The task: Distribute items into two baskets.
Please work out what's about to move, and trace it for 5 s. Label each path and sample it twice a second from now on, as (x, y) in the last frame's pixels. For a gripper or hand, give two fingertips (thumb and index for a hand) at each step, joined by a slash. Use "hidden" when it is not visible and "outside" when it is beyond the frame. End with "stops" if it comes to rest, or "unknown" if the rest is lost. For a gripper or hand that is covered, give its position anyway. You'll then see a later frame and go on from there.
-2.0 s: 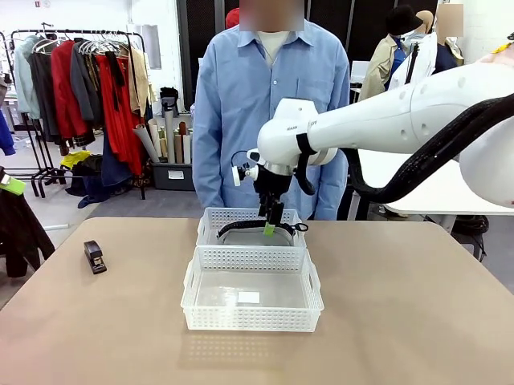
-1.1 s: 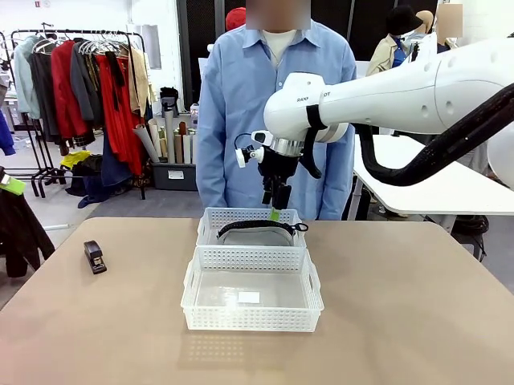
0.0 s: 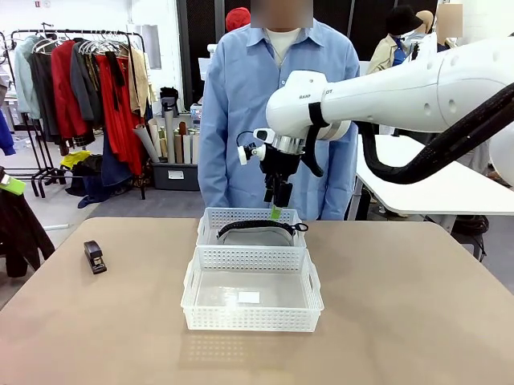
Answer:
human hand: outside outside outside outside outside (247, 190)/(241, 193) (215, 153)/(204, 158) (162, 194)/(130, 203) (151, 203)/(116, 213) stops
robot's left gripper: (22, 190)/outside (22, 190)/outside (22, 190)/outside (22, 190)/outside (22, 190)/outside (22, 190)/outside (22, 190)/outside (22, 190)/outside (22, 190)/outside (30, 185)/(5, 191) (56, 179)/(24, 190)
robot's right gripper: (270, 201)/(275, 216) (318, 184)/(321, 195) (379, 187)/(381, 198) (426, 205)/(424, 207) (470, 230)/(474, 223) (476, 233)/(481, 225) stops

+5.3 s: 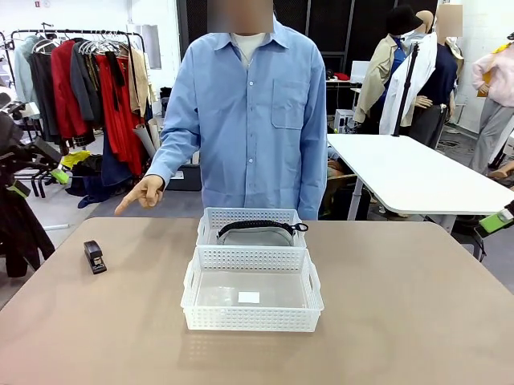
human hand: (150, 204)/(116, 214) (155, 202)/(120, 212) (157, 201)/(122, 211) (158, 201)/(123, 211) (158, 201)/(123, 212) (158, 201)/(123, 212) (165, 202)/(138, 211) (190, 200)/(193, 205) outside outside outside
robot's left gripper: (65, 181)/(30, 193) (75, 185)/(40, 196) (90, 192)/(56, 203) (95, 205)/(59, 217) (98, 216)/(63, 227) (101, 232)/(65, 243) (102, 245)/(66, 255) (103, 249)/(68, 259) (101, 257)/(75, 264) (96, 262)/(83, 265) (96, 262)/(83, 266)

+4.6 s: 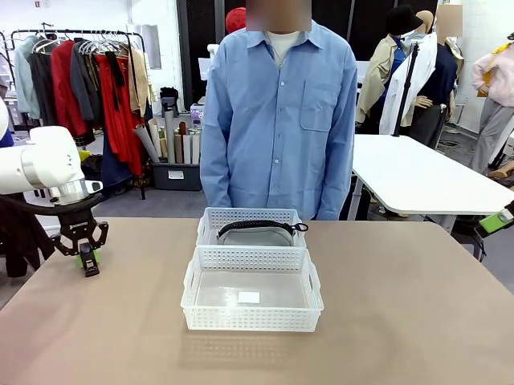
black stapler: (89, 260) (88, 259) (85, 252) (75, 244) (61, 233) (64, 218) (65, 203) stops
human hand: outside outside outside outside outside outside outside outside (247, 159)/(240, 164) (267, 161)/(257, 171) (267, 207)/(256, 230)
robot's left gripper: (96, 262)/(83, 265) (96, 262)/(82, 266) (95, 254)/(81, 257) (90, 245)/(75, 248) (72, 232)/(57, 232) (62, 221)/(52, 219) (64, 209)/(56, 206) stops

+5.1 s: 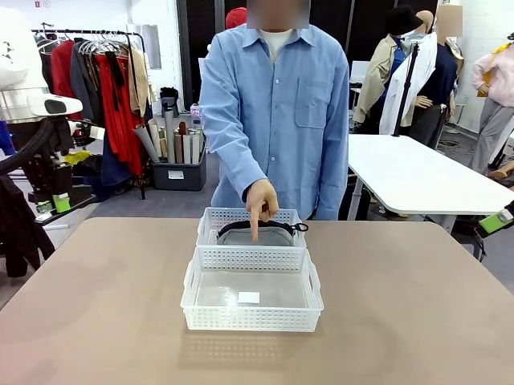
black stapler: (66, 204) (65, 204) (87, 205) (123, 212) (152, 221) (180, 227) (206, 232) (224, 239) (234, 248) (243, 259) (248, 274)
human hand: (267, 217)/(255, 241) (263, 215)/(253, 239) (261, 215)/(252, 238) (260, 215)/(250, 239) (261, 214)/(251, 238) (264, 215)/(253, 239) (266, 215)/(255, 239) (268, 214)/(257, 237) (268, 214)/(261, 237) (267, 212)/(262, 233) outside
robot's left gripper: (64, 210)/(56, 208) (62, 210)/(58, 208) (87, 210)/(82, 208) (121, 220)/(118, 217) (147, 232)/(145, 227) (176, 230)/(175, 226) (201, 242)/(201, 237) (220, 247)/(221, 242) (228, 257)/(228, 252) (238, 267)/(239, 262) (244, 282)/(245, 277)

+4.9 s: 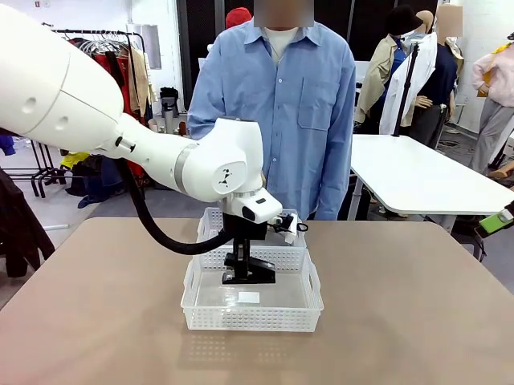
black stapler: (249, 271) (247, 285) (248, 288) (248, 291) stops
robot's left gripper: (243, 280)/(244, 275) (241, 295)/(242, 289) (243, 299)/(244, 293) (242, 300)/(244, 289) (240, 296)/(244, 275) (230, 269)/(233, 246) (207, 245)/(208, 221) (211, 247)/(212, 223) (211, 247)/(212, 223) (206, 236)/(204, 212) (126, 187)/(112, 167)

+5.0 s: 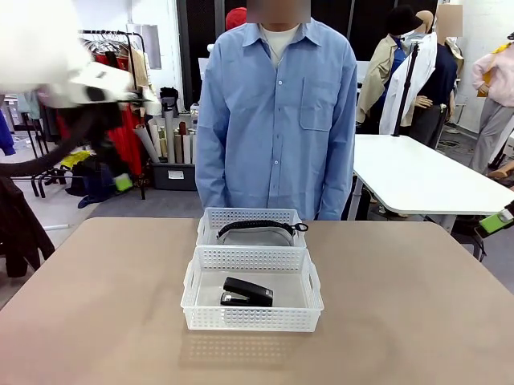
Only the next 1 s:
robot's left gripper: (126, 187)/(112, 167) (74, 199)/(52, 188) (32, 190)/(6, 186)

